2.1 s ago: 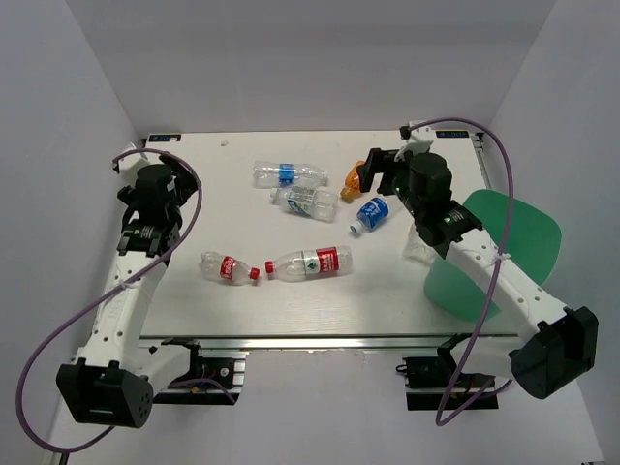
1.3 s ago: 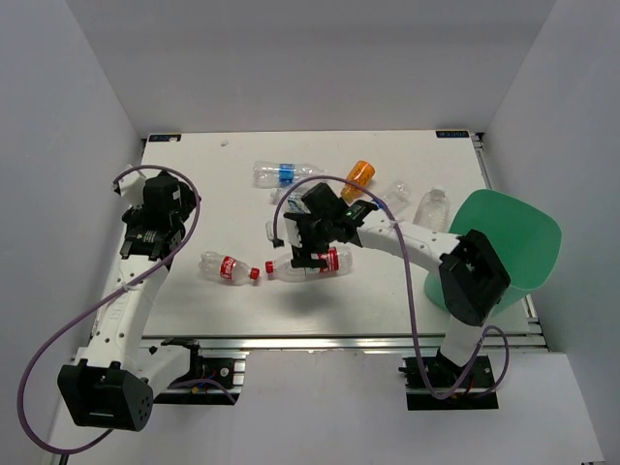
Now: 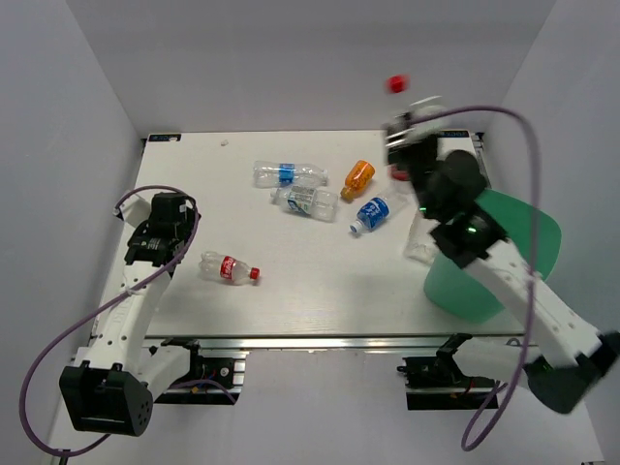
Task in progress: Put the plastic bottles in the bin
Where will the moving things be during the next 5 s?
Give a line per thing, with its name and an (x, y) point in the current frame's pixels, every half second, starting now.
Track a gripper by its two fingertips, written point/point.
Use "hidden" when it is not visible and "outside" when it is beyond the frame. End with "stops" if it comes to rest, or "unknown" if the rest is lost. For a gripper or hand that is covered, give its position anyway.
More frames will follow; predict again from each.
large clear bottle with red cap and label: (399, 136) (540, 195) (496, 226) (476, 239) stops
small cola bottle with red cap: (229, 268) (229, 268) (229, 271) (230, 269) (251, 222) (279, 200) (301, 192) (406, 167) (493, 218) (481, 268) (484, 270)
robot's left gripper: (167, 244)/(185, 217) (177, 253)/(196, 226) (199, 271)/(217, 246) (212, 285)/(227, 262) (236, 227)/(249, 214) (267, 193)/(280, 180) (273, 193)/(293, 175) (212, 178)/(233, 153) (209, 188)/(232, 166) (208, 192)/(231, 170) (186, 208)/(209, 185)
robot's right gripper: (385, 124)/(405, 117) (532, 169)/(555, 185) (494, 160)/(534, 178) (441, 148)/(481, 150) (350, 202)/(372, 183) (279, 234)/(297, 218) (286, 223)/(294, 217) (388, 188)/(400, 187) (471, 223)/(504, 243) (451, 205)/(490, 214) (328, 210)/(347, 186)

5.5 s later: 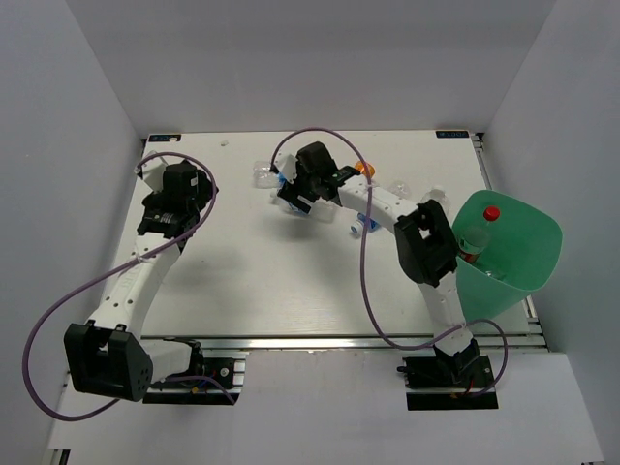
clear bottle with green-blue-white label: (306, 202) (304, 204) (371, 137) (493, 205) hidden hidden (472, 265) (472, 265) (472, 265) hidden (472, 265)
clear bottle with narrow light-blue label: (290, 175) (290, 175) (290, 175) (290, 175) (290, 175) (290, 175) (289, 176) (283, 180) (315, 166) (466, 145) (531, 197)
robot's left gripper: (181, 207)/(204, 185) (181, 210)/(205, 188) (184, 210)/(208, 189) (190, 209)/(215, 189) (191, 210)/(215, 190) (188, 209)/(213, 190) (190, 214)/(216, 196) stops
robot's right gripper: (298, 201)/(309, 177) (305, 219)/(312, 204) (348, 166)/(369, 152) (474, 205)/(510, 222) (398, 168)/(433, 158) (305, 185)/(317, 160) (291, 189)/(296, 164) (286, 194)/(293, 172) (294, 171)/(305, 154) (451, 166)/(482, 169) (497, 205)/(530, 224)

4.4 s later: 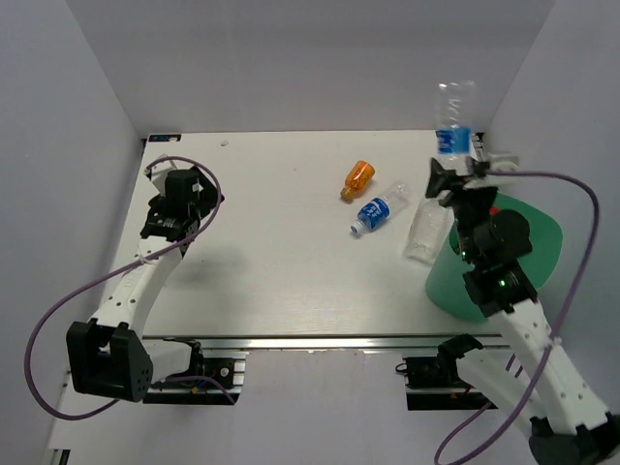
clear bottle with narrow light-blue label: (453, 136) (525, 192) hidden hidden (490, 257) (490, 257) hidden hidden hidden hidden hidden
clear bottle with wide dark-blue label: (381, 208) (381, 208) (381, 208) (381, 208) (381, 208) (385, 208) (393, 204) (408, 154) (508, 181) (492, 222) (488, 231)
robot's left gripper: (187, 211)/(212, 192) (190, 214)/(216, 195) (188, 215)/(214, 196) (188, 215)/(214, 197) (191, 218)/(217, 200) (192, 217)/(218, 200) (203, 188)/(231, 178) (211, 180)/(239, 174) (216, 177)/(243, 175) stops
robot's right gripper: (433, 157)/(464, 155) (501, 205)/(531, 223) (482, 190)/(522, 205) (366, 175)/(399, 170) (360, 198)/(386, 210) (370, 209)/(392, 224) (378, 210)/(396, 221) (366, 160)/(391, 161) (482, 189)/(509, 203) (492, 203)/(528, 225) (393, 134)/(433, 135)

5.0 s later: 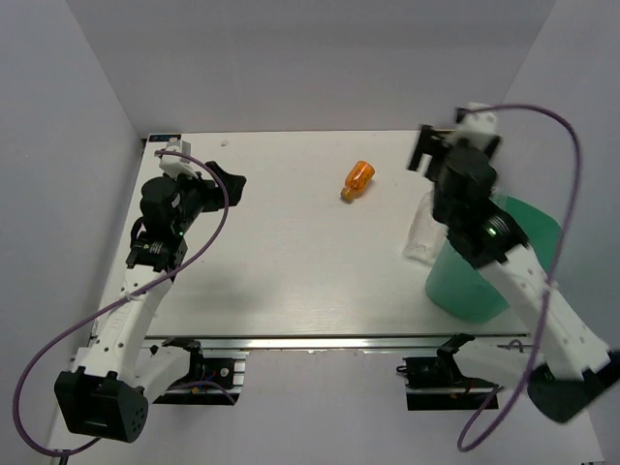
small orange bottle: (357, 180) (357, 180) (361, 178) (365, 179) (435, 145) hidden hidden hidden hidden hidden hidden
robot's left gripper: (216, 180)/(244, 177) (216, 185)/(243, 181) (215, 186)/(243, 181) (215, 188)/(243, 183) (218, 189)/(245, 183) (222, 191)/(248, 186) (221, 195)/(248, 189) (214, 196)/(242, 189) (216, 199)/(243, 192) stops
robot's right gripper: (422, 142)/(463, 147) (331, 177)/(359, 178) (350, 176)/(374, 185) (349, 176)/(368, 183) (386, 129)/(415, 133) (534, 201)/(561, 227) (501, 167)/(541, 187) (360, 147)/(390, 147) (412, 210)/(437, 214) (419, 222)/(443, 228) (426, 218)/(437, 221)

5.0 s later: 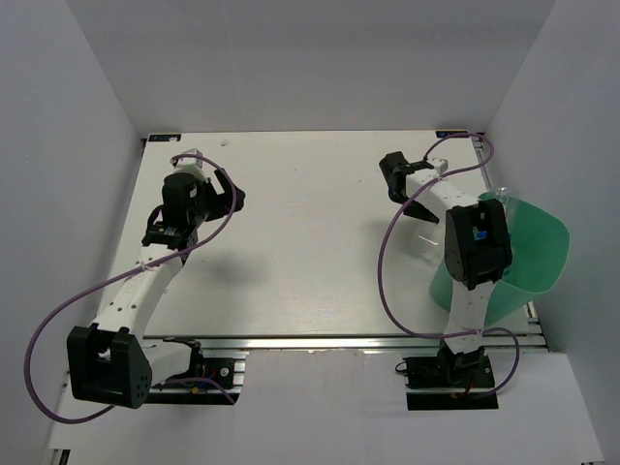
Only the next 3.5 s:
clear juice bottle with fruit label: (431, 224) (399, 209) (392, 184) (468, 167) (526, 200) hidden (523, 257) (523, 257)
robot's right gripper: (426, 218)/(438, 221) (388, 213)/(401, 214) (380, 190)/(395, 192) (459, 151)/(478, 155) (542, 214)/(559, 227) (520, 228)/(539, 242) (519, 202)/(558, 229) (431, 124)/(475, 129)

